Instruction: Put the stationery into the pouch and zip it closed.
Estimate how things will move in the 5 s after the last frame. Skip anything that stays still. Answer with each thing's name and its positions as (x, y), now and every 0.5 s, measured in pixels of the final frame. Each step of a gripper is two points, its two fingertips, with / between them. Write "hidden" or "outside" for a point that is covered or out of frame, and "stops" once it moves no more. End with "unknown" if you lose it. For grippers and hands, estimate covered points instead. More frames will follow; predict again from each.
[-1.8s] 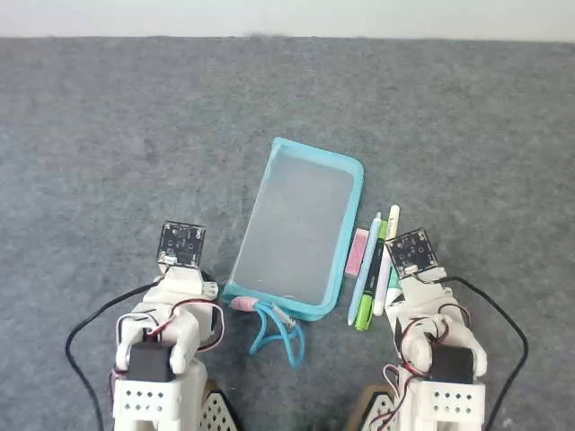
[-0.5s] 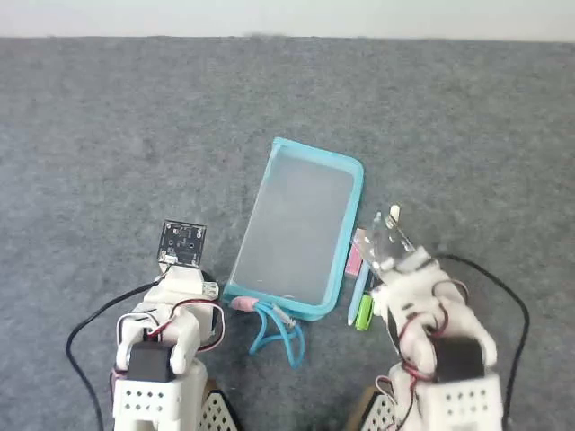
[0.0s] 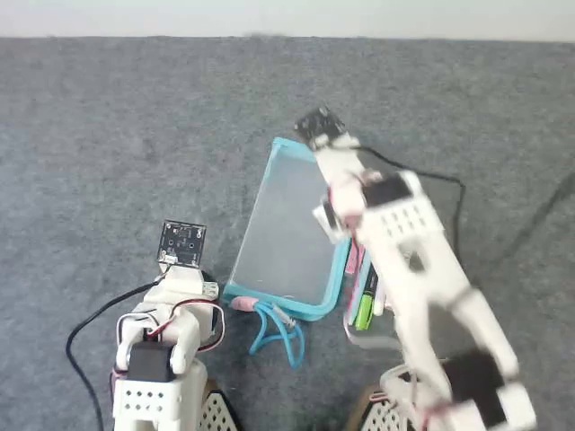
left gripper: (187, 286)/(194, 286) (187, 286)/(194, 286) (187, 286)/(194, 286) (187, 286)/(194, 286) (187, 286)/(194, 286) (187, 286)/(194, 286) (187, 286)/(194, 286) (187, 286)/(194, 286) (182, 285)/(190, 286) (177, 283)/(184, 284) (175, 283)/(182, 284)
right gripper: (329, 194)/(343, 188) (328, 182)/(349, 174) (341, 185)/(362, 178) (340, 187)/(361, 179) (342, 185)/(358, 179) (366, 160)/(380, 156) (357, 151)/(372, 147) (304, 222)/(317, 212) (274, 271)/(287, 256) (258, 304)/(270, 285) (261, 306)/(272, 289)

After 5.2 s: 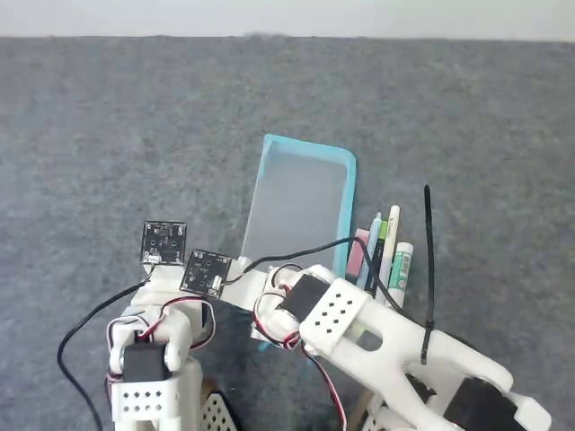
translucent zipper pouch with blue trim: (296, 222) (296, 222) (308, 208) (320, 194) (330, 182) (333, 183) (331, 185) (330, 186) (341, 178) (346, 182) (347, 186)
right gripper: (263, 304)/(273, 289) (264, 306)/(269, 300) (291, 292)/(296, 286) (318, 277)/(324, 272) (334, 269)/(341, 262) (307, 284)/(318, 273) (301, 291)/(319, 275) (310, 290)/(318, 282) (338, 261)/(345, 256) (353, 274)/(361, 268) (351, 278)/(364, 267)

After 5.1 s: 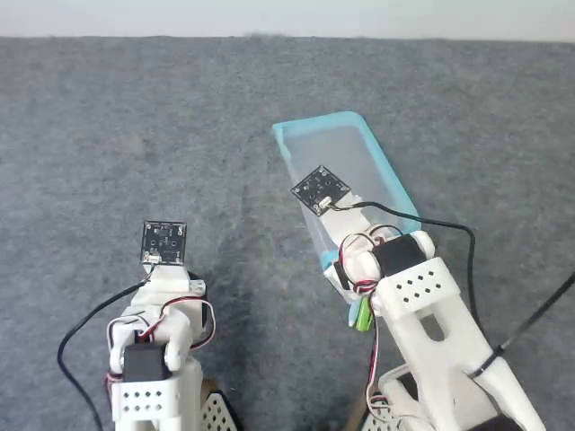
translucent zipper pouch with blue trim: (347, 187) (347, 187) (347, 187) (347, 179) (325, 186) (319, 183) (318, 180) (320, 184) stops
left gripper: (175, 283)/(182, 284) (175, 283)/(182, 284) (175, 283)/(182, 284) (175, 283)/(182, 284) (157, 235)/(174, 234) (135, 196)/(163, 197) (177, 197)/(224, 204) (199, 204)/(251, 218) (218, 209)/(272, 228) (217, 213)/(272, 232) (223, 213)/(276, 232)
right gripper: (350, 278)/(365, 267) (352, 278)/(364, 268) (354, 276)/(361, 270) (350, 254)/(356, 249) (299, 244)/(306, 238) (289, 232)/(295, 226) (287, 227)/(293, 221) (285, 232)/(291, 225) stops

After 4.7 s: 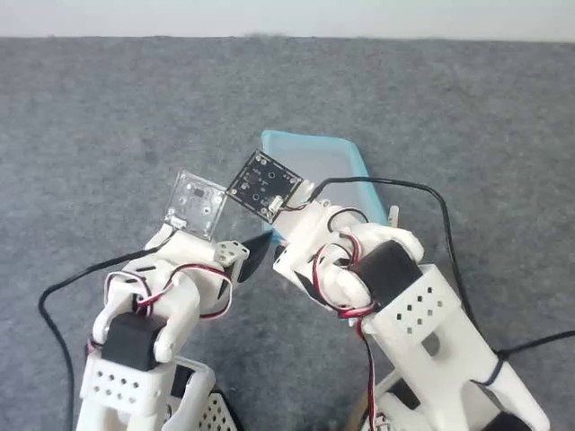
translucent zipper pouch with blue trim: (321, 187) (321, 188) (321, 186) (331, 207) (310, 207) (267, 185) (261, 181) (259, 177) (256, 174) (254, 185) (256, 200)
left gripper: (218, 212)/(273, 231) (226, 214)/(278, 233) (226, 211)/(276, 224) (229, 223)/(253, 229) (208, 217)/(216, 218) (172, 197)/(181, 197) (170, 198)/(178, 198) (172, 195)/(180, 195) (173, 193)/(181, 194) (176, 195)/(193, 197) (185, 202)/(200, 205)
right gripper: (286, 235)/(292, 229) (284, 233)/(290, 227) (287, 232)/(293, 225) (283, 248)/(289, 242) (291, 251)/(297, 245) (292, 252)/(309, 228) (269, 265)/(305, 213) (264, 253)/(312, 192) (271, 235)/(319, 185) (287, 228)/(310, 210) (292, 244)/(305, 234)

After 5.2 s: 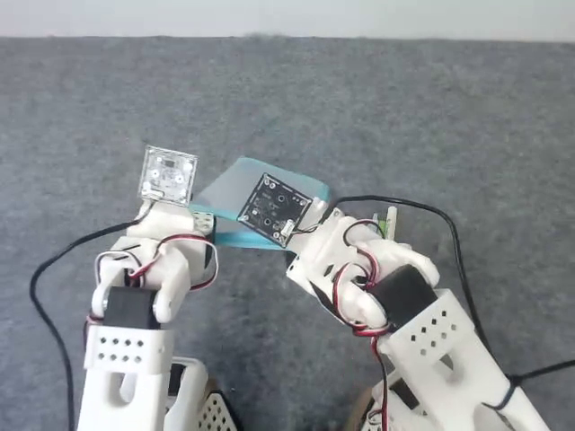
translucent zipper pouch with blue trim: (258, 205) (226, 181) (223, 181) (220, 181) (226, 178) (229, 178) (254, 179) (268, 177) (264, 180) (261, 174) (266, 173)
green and white glue stick: hidden hidden hidden (403, 279) (414, 255) (305, 240) (280, 229) (286, 228) (296, 241) (290, 215) (270, 195)
left gripper: (190, 207)/(200, 208) (162, 189)/(171, 195) (158, 192)/(167, 197) (154, 194)/(163, 199) (167, 197)/(176, 202) (172, 195)/(181, 201) (197, 193)/(205, 202) (215, 203)/(223, 211) stops
right gripper: (293, 252)/(306, 241) (341, 233)/(361, 224) (362, 249)/(383, 242) (383, 265)/(405, 261) (405, 247)/(422, 245) (298, 242)/(311, 231) (271, 230)/(284, 220) (277, 228)/(289, 218) (286, 242)/(298, 231) (283, 218)/(295, 207) (273, 207)/(290, 195)

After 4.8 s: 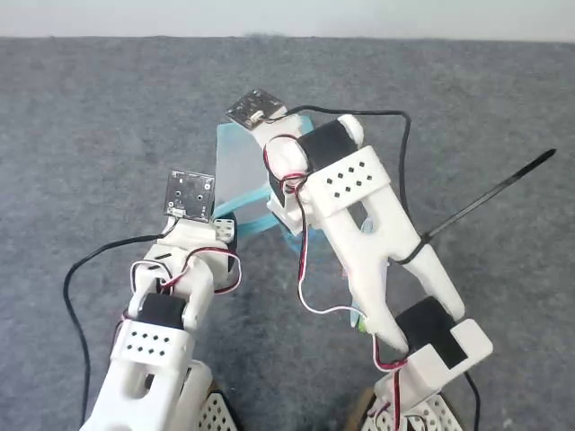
translucent zipper pouch with blue trim: (267, 173) (264, 173) (271, 179) (275, 183) (270, 183) (269, 183) (269, 183) (269, 183) (269, 183) (269, 183) (255, 176)
green and white glue stick: (283, 203) (252, 184) (244, 166) (239, 154) (237, 153) (236, 153) (236, 153) (236, 153) (236, 153) (236, 153) (220, 151)
cream and lilac pen: (382, 260) (382, 260) (382, 260) (382, 260) (382, 260) (383, 262) (400, 239) (353, 254) (303, 276) (316, 254) (280, 205)
right gripper: (278, 207)/(291, 196) (266, 208)/(289, 193) (324, 232)/(344, 223) (365, 260)/(383, 255) (372, 266)/(389, 262) (377, 268)/(388, 265) (396, 245)/(406, 241) (350, 259)/(358, 253) (300, 279)/(307, 271) (314, 258)/(322, 250) (286, 210)/(296, 199)

